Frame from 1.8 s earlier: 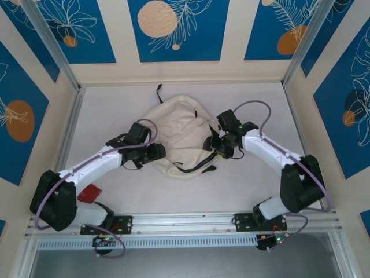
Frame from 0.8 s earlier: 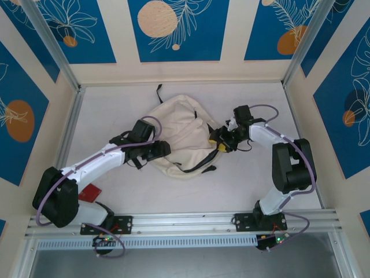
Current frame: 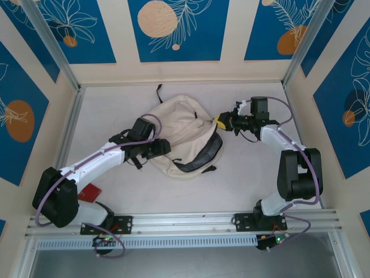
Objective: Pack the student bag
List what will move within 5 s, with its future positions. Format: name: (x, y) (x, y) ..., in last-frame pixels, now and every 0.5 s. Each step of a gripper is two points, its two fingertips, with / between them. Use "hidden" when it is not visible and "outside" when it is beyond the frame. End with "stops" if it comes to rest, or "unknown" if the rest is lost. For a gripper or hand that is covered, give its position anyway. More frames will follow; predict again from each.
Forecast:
robot's left gripper: (160, 153)/(169, 150) (160, 154)/(169, 151) (158, 162)/(167, 159) (170, 170)/(173, 169) (166, 180)/(168, 179) (166, 180)/(168, 179) (163, 176)/(165, 175) (163, 173)/(168, 172) (166, 174)/(168, 173) stops
robot's right gripper: (215, 120)/(216, 121) (221, 130)/(223, 133) (208, 147)/(218, 151) (183, 164)/(188, 166) (178, 167)/(185, 169) (176, 167)/(183, 169) (179, 166)/(180, 167) (178, 163)/(179, 163) (176, 165)/(185, 167) (174, 166)/(183, 167) (176, 166)/(179, 167)

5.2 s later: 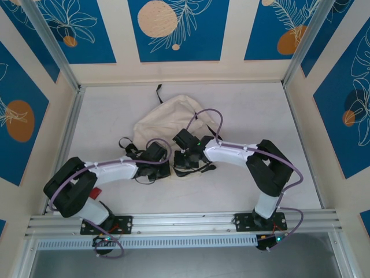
cream backpack: (180, 137) (180, 137) (180, 137) (180, 137) (179, 136) (178, 136) (175, 135) (173, 135) (172, 135) stops
robot's left gripper: (168, 173)/(168, 173) (160, 168)/(165, 166) (162, 162)/(167, 160) (164, 162)/(164, 162) (163, 161)/(163, 161) (161, 161)/(161, 161) (149, 155)/(150, 154) (144, 159)/(154, 151) (156, 165)/(164, 157) (157, 162)/(158, 161) (152, 161)/(152, 161)
robot's right gripper: (178, 165)/(179, 165) (179, 165)/(179, 165) (175, 167)/(176, 167) (183, 175)/(183, 175) (197, 173)/(198, 173) (202, 169)/(202, 169) (192, 163)/(192, 163) (170, 161)/(170, 161) (175, 164)/(175, 164) (189, 164)/(190, 164) (208, 161)/(208, 161)

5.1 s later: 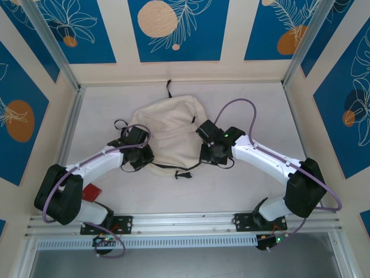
robot's left gripper: (150, 160)/(150, 160) (141, 162)/(151, 155) (154, 169)/(166, 159) (156, 165)/(160, 161) (156, 165)/(157, 164) (157, 163)/(158, 162) (160, 159)/(161, 158) (161, 158)/(162, 157) (161, 159)/(161, 158) (158, 160)/(159, 160) (149, 161)/(152, 159)
robot's right gripper: (208, 160)/(208, 160) (192, 156)/(204, 159) (197, 152)/(209, 159) (189, 147)/(196, 154) (186, 135)/(190, 141) (204, 150)/(214, 157) (181, 170)/(191, 171) (176, 171)/(184, 171) (183, 170)/(184, 170) (201, 168)/(201, 168) (192, 166)/(193, 166)

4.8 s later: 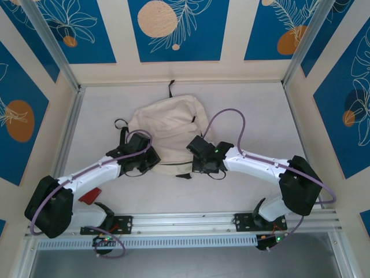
cream backpack: (171, 135) (165, 134) (162, 133) (162, 133) (161, 133) (161, 133) (160, 133) (158, 133) (155, 133) stops
robot's left gripper: (157, 160)/(158, 160) (135, 164)/(145, 155) (143, 166)/(153, 154) (149, 159)/(151, 156) (147, 160)/(148, 159) (147, 159)/(148, 158) (136, 162)/(141, 158) (128, 168)/(139, 157) (138, 162)/(139, 161) (139, 162)/(139, 162) (140, 161)/(141, 160)
robot's right gripper: (201, 166)/(201, 166) (177, 164)/(177, 164) (161, 164)/(162, 164) (166, 165)/(166, 165) (183, 162)/(184, 162) (187, 152)/(187, 152) (181, 157)/(181, 157) (156, 165)/(156, 165) (158, 167)/(159, 167) (172, 161)/(172, 161) (175, 157)/(175, 157)

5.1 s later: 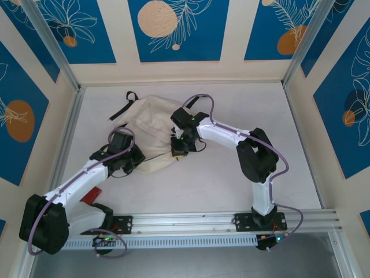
cream backpack: (153, 133) (153, 133) (153, 133) (153, 133) (153, 133) (153, 133) (157, 133) (172, 138) (188, 147) (188, 147) (188, 152)
robot's left gripper: (141, 159)/(142, 158) (140, 161)/(141, 161) (140, 162)/(140, 161) (140, 162)/(140, 161) (140, 162)/(141, 161) (140, 162)/(141, 162) (137, 165)/(145, 158) (133, 152)/(149, 143) (152, 151)/(166, 147) (175, 157)/(181, 156) (169, 162)/(174, 161)
robot's right gripper: (176, 156)/(176, 156) (180, 151)/(183, 152) (177, 151)/(182, 151) (177, 148)/(183, 148) (172, 145)/(182, 149) (176, 144)/(176, 144) (183, 144)/(183, 145) (217, 147)/(217, 147) (221, 140)/(232, 144) (198, 151)/(207, 152) (193, 161)/(201, 162)

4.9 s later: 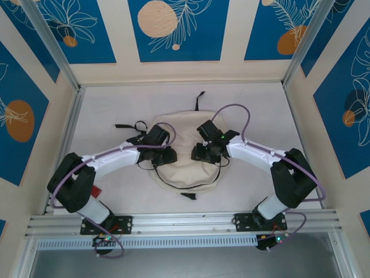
robot's left gripper: (171, 161)/(175, 160) (175, 146)/(185, 145) (209, 142)/(221, 147) (210, 144)/(217, 149) (210, 143)/(210, 143) (207, 137)/(207, 137) (204, 141)/(204, 141) (181, 138)/(181, 138) (165, 140)/(165, 140) (144, 137)/(163, 136) (101, 165)/(122, 156)
robot's right gripper: (195, 158)/(203, 159) (208, 142)/(220, 147) (232, 145)/(241, 156) (232, 146)/(240, 157) (231, 146)/(240, 157) (218, 146)/(224, 153) (212, 150)/(213, 151) (214, 152)/(214, 152) (215, 153)/(215, 153) (211, 141)/(222, 149) (204, 140)/(220, 148)

